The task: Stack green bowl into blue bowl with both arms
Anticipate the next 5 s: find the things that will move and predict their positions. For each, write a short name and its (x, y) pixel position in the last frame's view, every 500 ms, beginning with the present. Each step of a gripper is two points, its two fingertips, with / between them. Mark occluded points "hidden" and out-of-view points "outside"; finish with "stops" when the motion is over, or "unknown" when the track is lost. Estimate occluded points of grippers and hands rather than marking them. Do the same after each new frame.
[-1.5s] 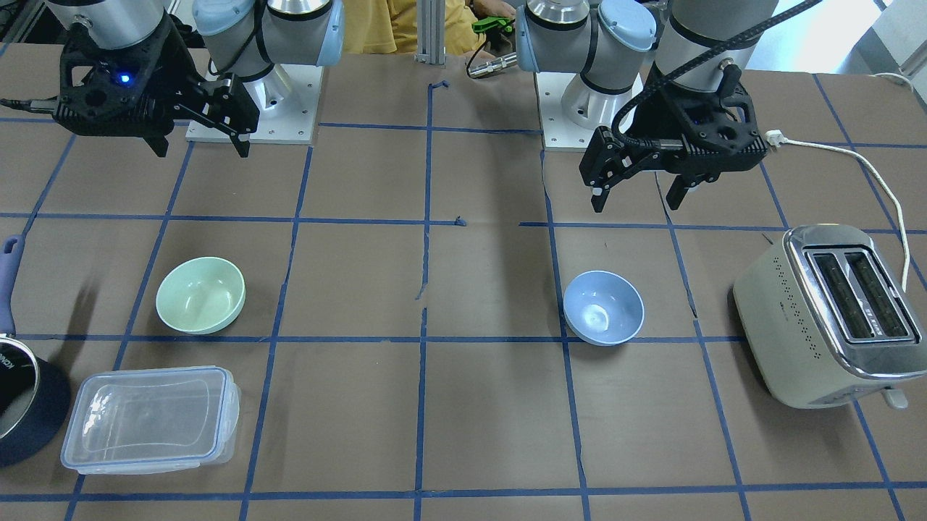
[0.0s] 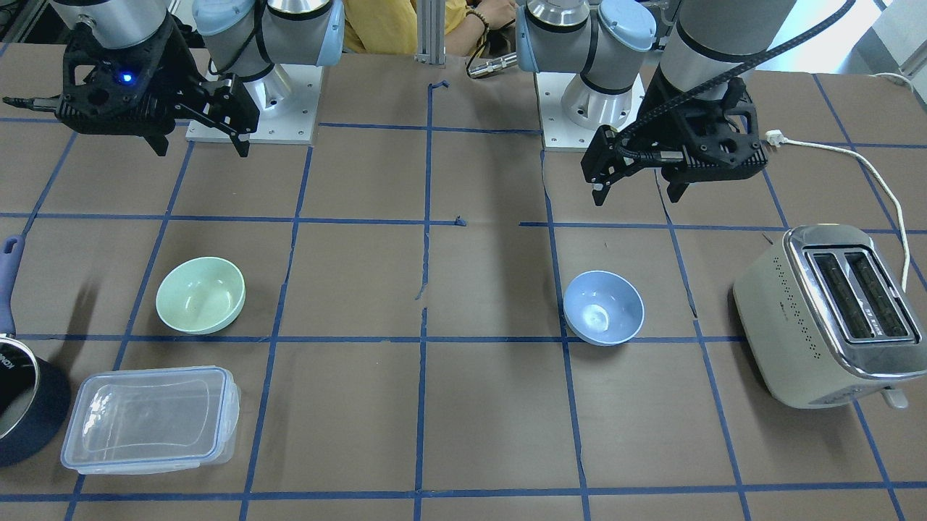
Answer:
blue bowl: (603, 307) (603, 307) (603, 307) (603, 307) (603, 307) (603, 307) (603, 307) (602, 307) (548, 304) (495, 301) (449, 300)
robot's left gripper: (671, 195)/(602, 200) (672, 200)/(602, 204) (671, 201)/(601, 205) (672, 202)/(601, 204) (683, 210)/(613, 210) (727, 258)/(668, 260) (696, 300)/(645, 302) (648, 305)/(610, 305) (618, 303)/(608, 303) (557, 294)/(554, 295) (477, 289)/(475, 289)
robot's right gripper: (243, 152)/(168, 150) (243, 152)/(168, 150) (244, 153)/(169, 151) (244, 153)/(169, 151) (245, 153)/(171, 152) (245, 153)/(171, 152) (244, 153)/(170, 152) (244, 154)/(170, 152) (247, 160)/(173, 159) (248, 188)/(178, 186) (249, 236)/(184, 235)

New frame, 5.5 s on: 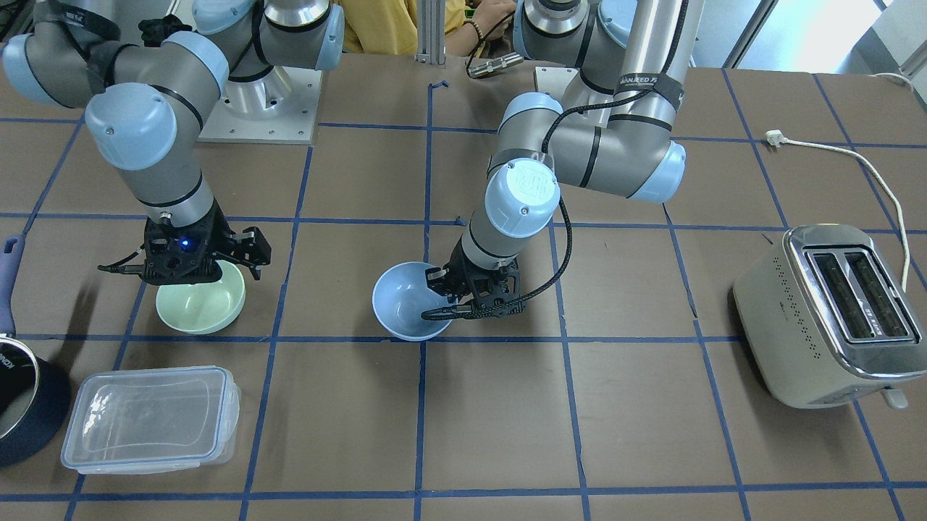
green bowl: (201, 295) (201, 295) (201, 295) (207, 295) (223, 296) (239, 296) (278, 300) (342, 307) (399, 313) (405, 318) (410, 323)
blue bowl: (414, 301) (414, 312) (413, 322) stops
robot's left gripper: (453, 294)/(450, 294) (450, 312)/(447, 312) (470, 319)/(452, 321) (557, 300)/(508, 303) (639, 227)/(572, 222) (684, 205)/(613, 209) (678, 209)/(609, 218) (667, 210)/(597, 218) stops
robot's right gripper: (255, 275)/(197, 278) (255, 291)/(199, 298) (262, 291)/(210, 299) (241, 297)/(230, 299) (239, 299)/(236, 299) (304, 290)/(301, 290) (387, 304)/(384, 303) (436, 323)/(433, 322) (442, 325)/(439, 324) stops

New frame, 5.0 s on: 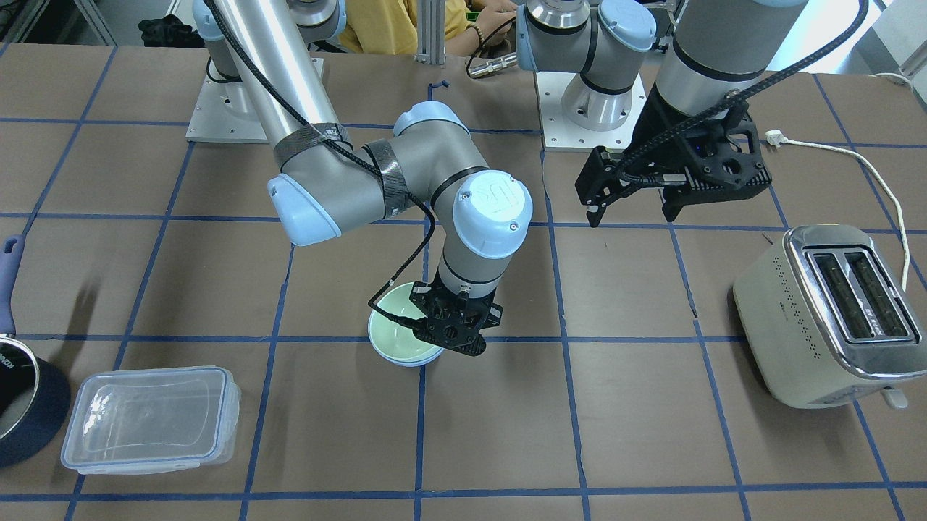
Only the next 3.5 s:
robot's right gripper: (449, 325)/(442, 323) (453, 328)/(432, 322) (429, 333)/(369, 317) (338, 292)/(268, 285) (257, 212)/(185, 212) (246, 183)/(174, 182) stops

